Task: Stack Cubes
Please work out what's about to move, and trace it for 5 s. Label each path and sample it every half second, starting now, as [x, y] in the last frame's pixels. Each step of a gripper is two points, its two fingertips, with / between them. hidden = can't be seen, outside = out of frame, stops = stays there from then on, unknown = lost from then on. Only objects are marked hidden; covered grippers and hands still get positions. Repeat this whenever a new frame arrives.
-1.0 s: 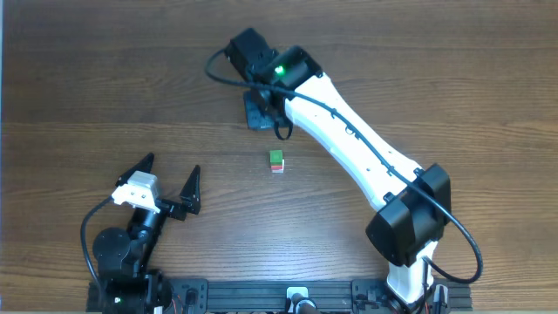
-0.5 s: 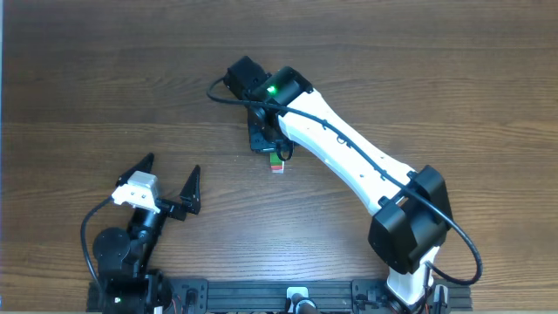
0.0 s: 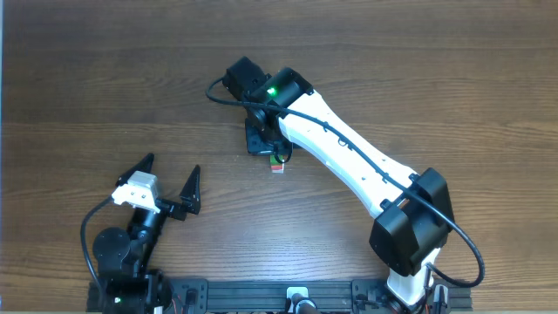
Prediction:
right gripper: [265, 148]/[279, 147] [267, 153]/[281, 152] [267, 153]/[281, 153] [267, 153]/[281, 153] [267, 153]/[281, 153] [268, 154]/[282, 154] [262, 154]/[288, 153] [253, 141]/[322, 139] [321, 90]/[391, 91] [373, 96]/[440, 101] [392, 128]/[448, 128]

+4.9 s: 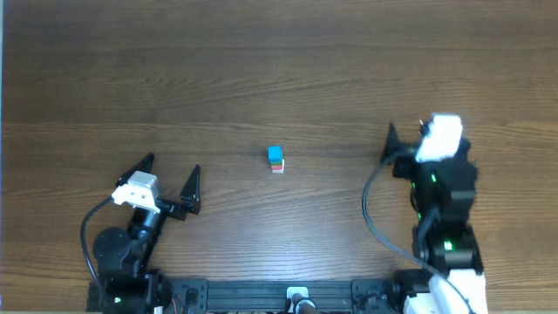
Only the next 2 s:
right gripper: [391, 123]/[447, 123] [396, 146]/[451, 146] [379, 154]/[431, 149] [368, 160]/[418, 152] [366, 163]/[416, 155]

